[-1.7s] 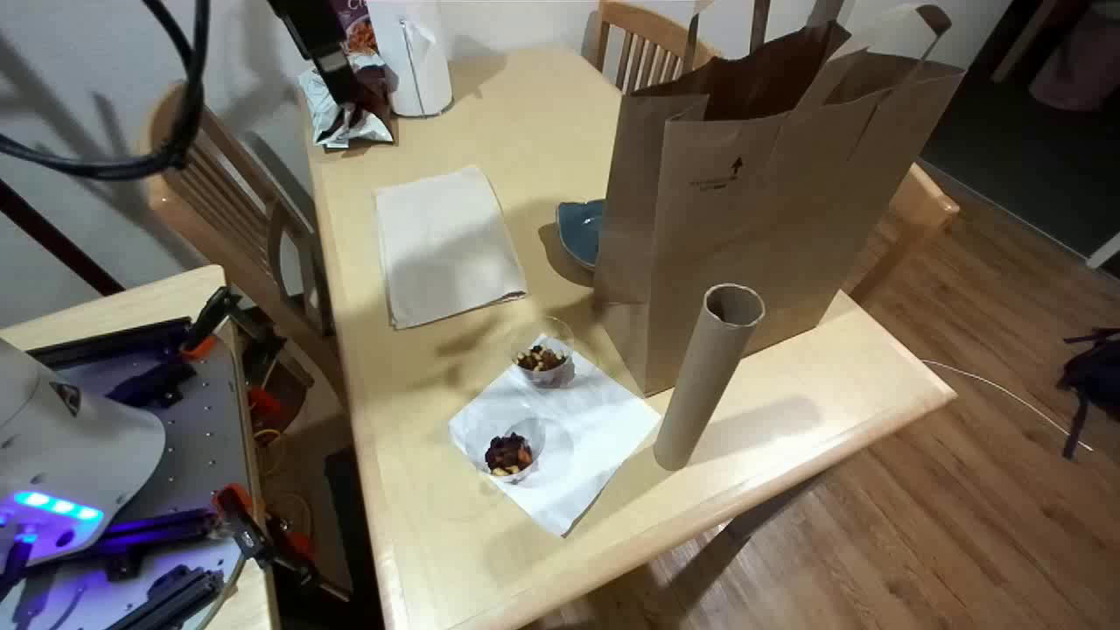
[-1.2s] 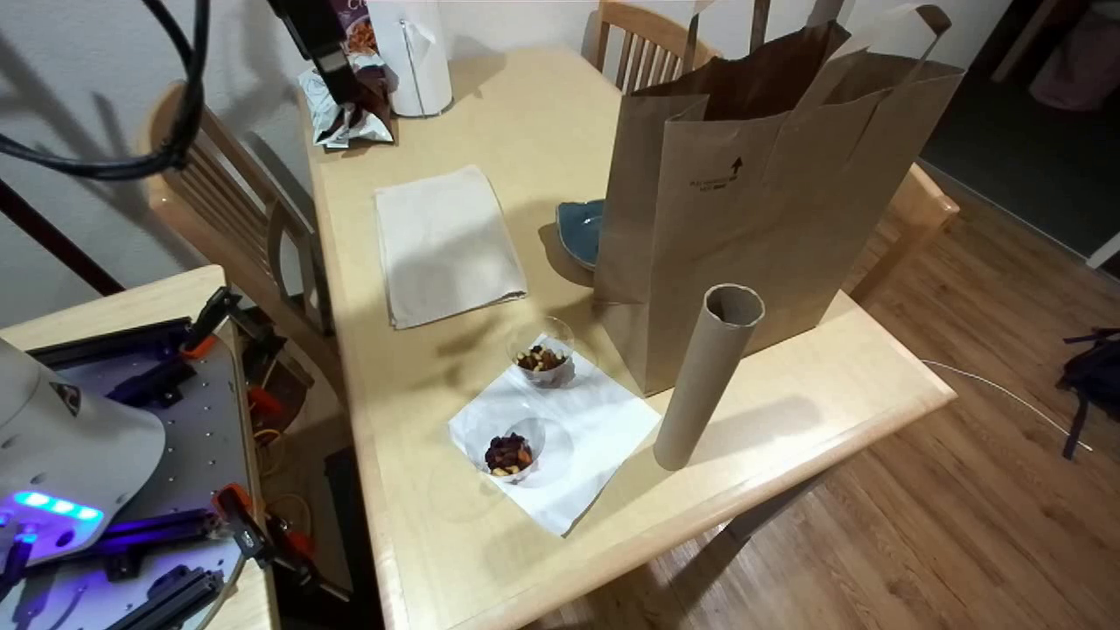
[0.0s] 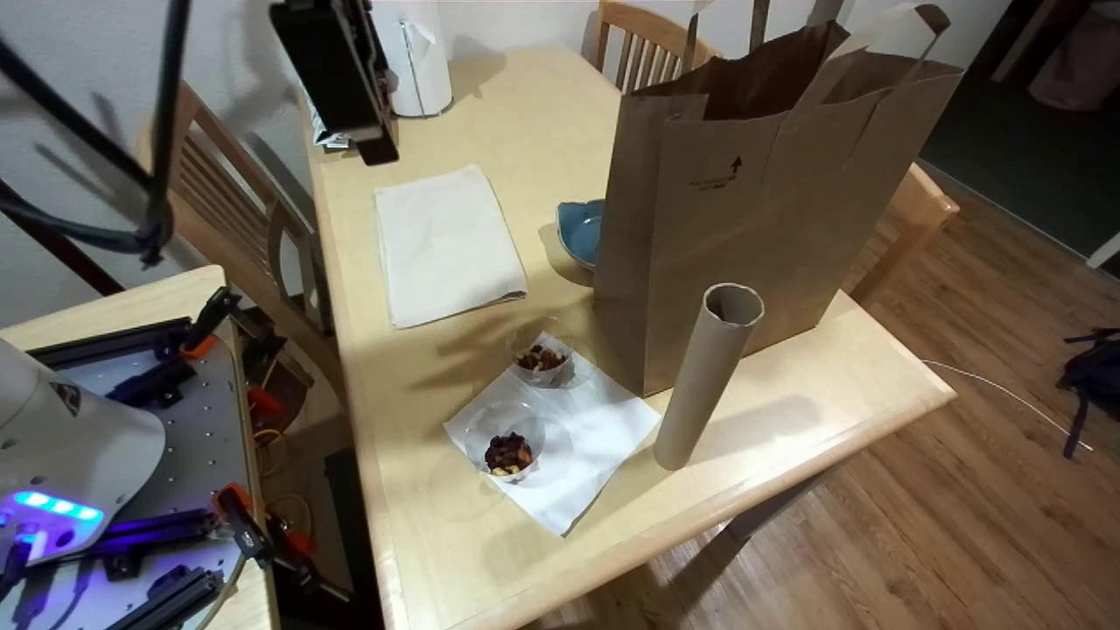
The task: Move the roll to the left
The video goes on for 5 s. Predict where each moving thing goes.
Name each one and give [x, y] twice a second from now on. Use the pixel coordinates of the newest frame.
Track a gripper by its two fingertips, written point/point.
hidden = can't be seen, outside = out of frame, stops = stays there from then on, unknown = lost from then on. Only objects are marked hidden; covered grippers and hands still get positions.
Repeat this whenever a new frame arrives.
gripper: [382, 158]/[377, 76] [361, 168]/[356, 86] [272, 220]/[277, 126] [238, 241]/[246, 143] [230, 331]/[193, 195] [368, 344]/[290, 223] [712, 372]/[553, 311] [722, 334]/[582, 305] [726, 321]/[583, 303] [732, 317]/[594, 322] [723, 306]/[600, 324]

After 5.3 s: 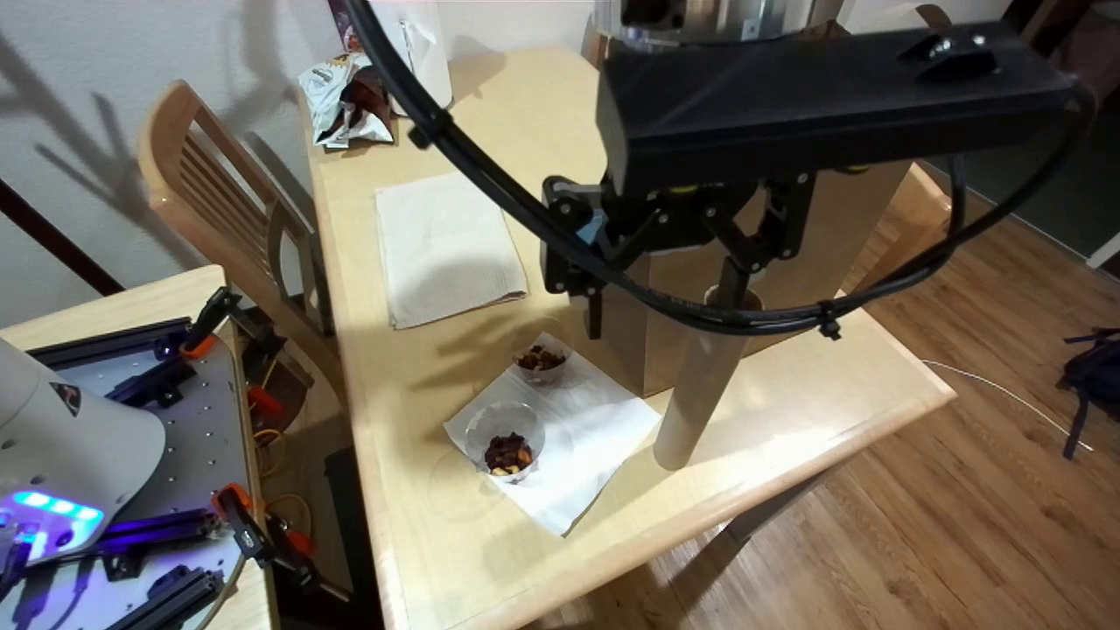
brown cardboard roll: [703, 376] [698, 380] [693, 383] [687, 389] [679, 400] [687, 415] [704, 429] [717, 440] [728, 450] stops
gripper: [723, 313]/[599, 331] [717, 334]/[593, 344] [706, 304]/[606, 333] [674, 354]/[618, 374] [661, 376]/[613, 394] [636, 390]/[629, 392] [625, 394]/[625, 394] [637, 392]/[609, 400] [654, 392]/[578, 406] [675, 379]/[572, 385] [737, 381]/[632, 377]

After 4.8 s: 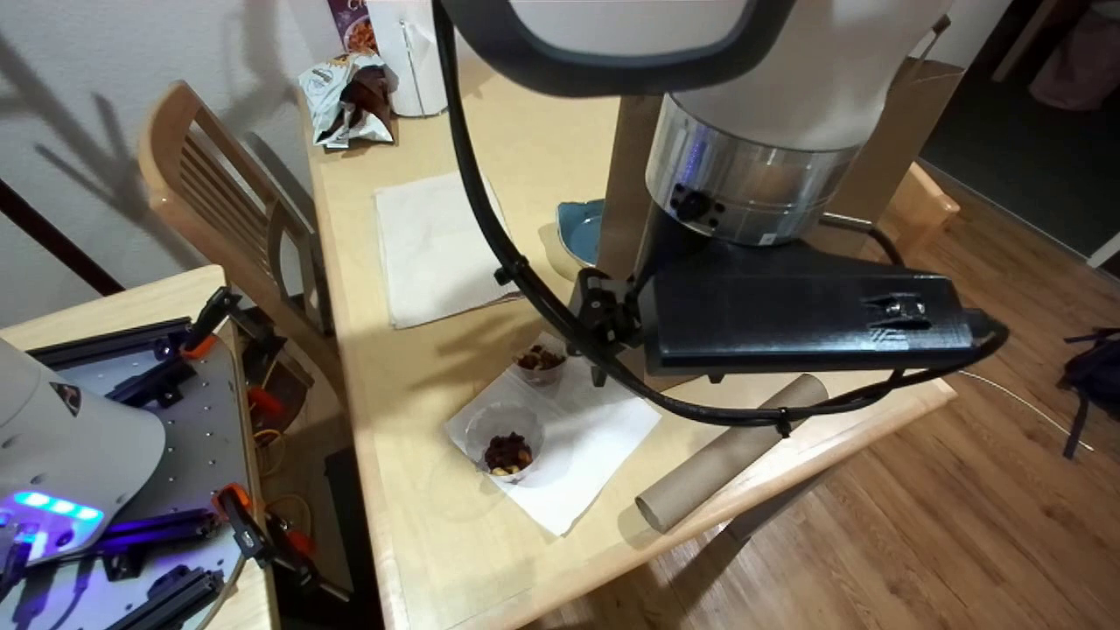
gripper: [706, 378]/[601, 379] [760, 416]/[659, 401] [765, 450]/[669, 418] [732, 462]/[654, 414] [699, 489]/[626, 434] [683, 482]/[616, 425] [752, 513]/[677, 458] [713, 526]/[654, 462] [706, 525]/[648, 462] [704, 551]/[644, 485] [753, 532]/[678, 480]

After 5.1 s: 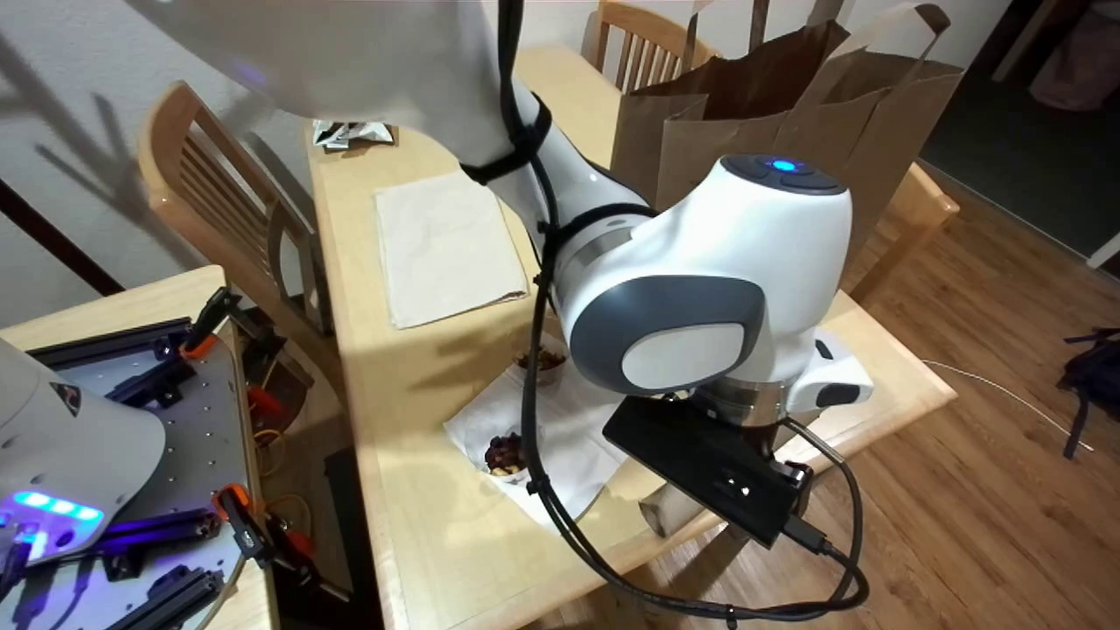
brown cardboard roll: [735, 457] [735, 457] [735, 457] [735, 457] [735, 460] [749, 459] [789, 431] [830, 349] [833, 241] [837, 146] [751, 51]
gripper: [754, 527]/[678, 477] [750, 518]/[677, 465] [743, 493]/[674, 440] [744, 522]/[675, 468] [727, 513]/[681, 478] [721, 509]/[703, 495] [775, 484]/[772, 483] [829, 405]/[826, 404] [826, 298]/[821, 298] [837, 239]/[832, 239] [781, 70]/[776, 73]

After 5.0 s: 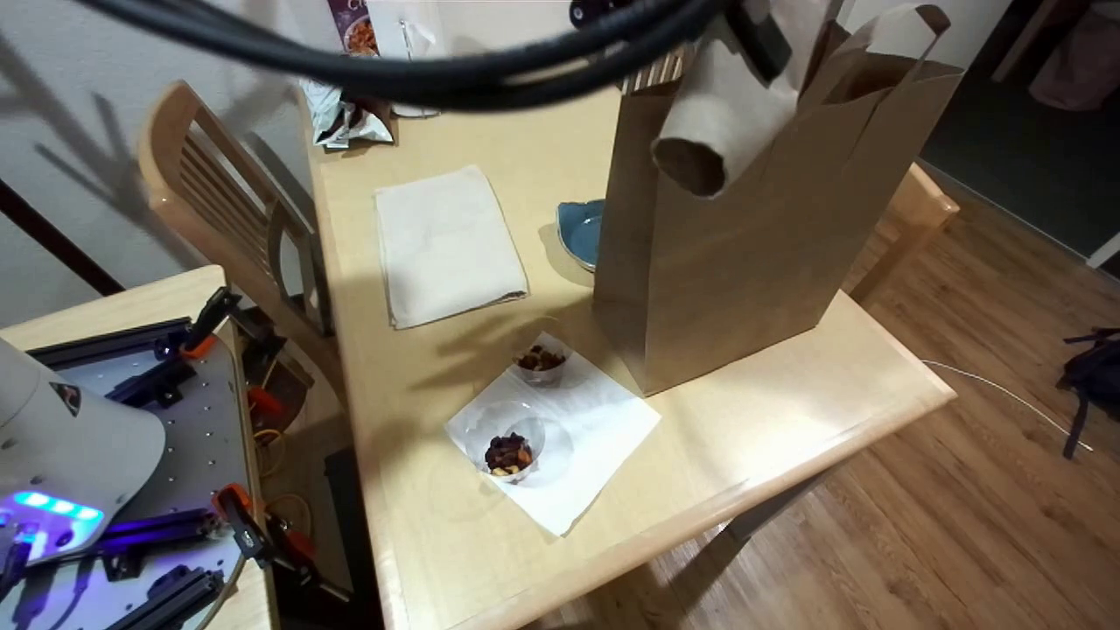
brown cardboard roll: [751, 51] [680, 26] [652, 14] [639, 5] [640, 2] [619, 2] [597, 2] [581, 5] [575, 16] [569, 27] [561, 43]
gripper: [781, 70]/[776, 73] [704, 24]/[701, 28] outside outside outside outside outside outside outside outside outside

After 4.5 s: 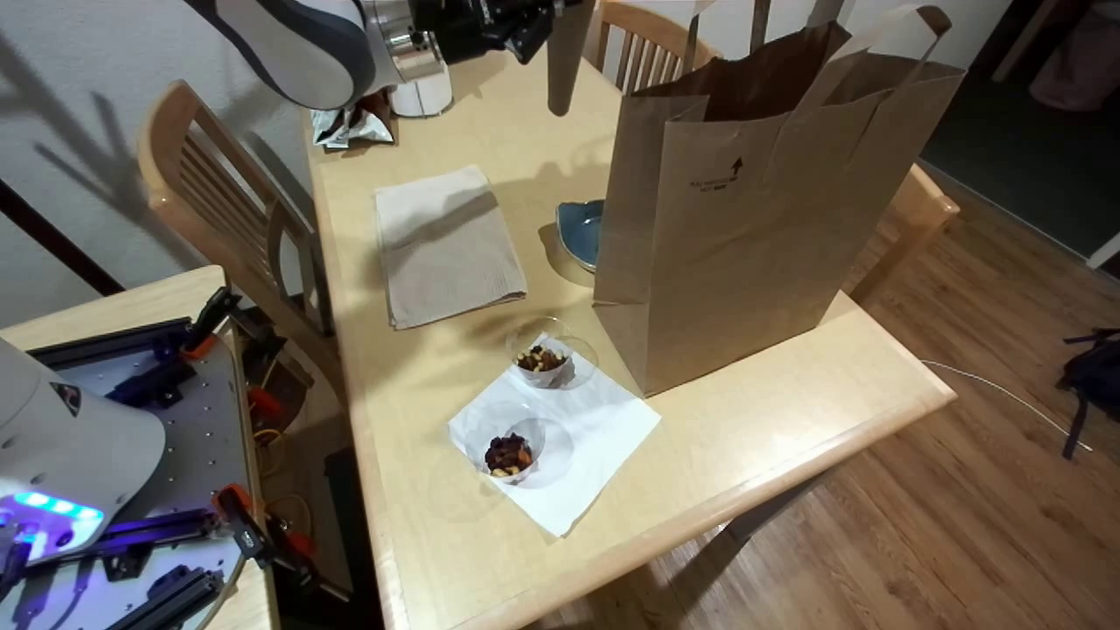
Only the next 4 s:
brown cardboard roll: [569, 28] [560, 44] [552, 60] [542, 78] [525, 126] [527, 126] [515, 130] stops
gripper: outside outside [547, 32]/[547, 33] [548, 37]/[548, 38] [531, 88]/[532, 89] [530, 87]/[535, 93] [519, 77]/[535, 94] [514, 58]/[536, 81] outside

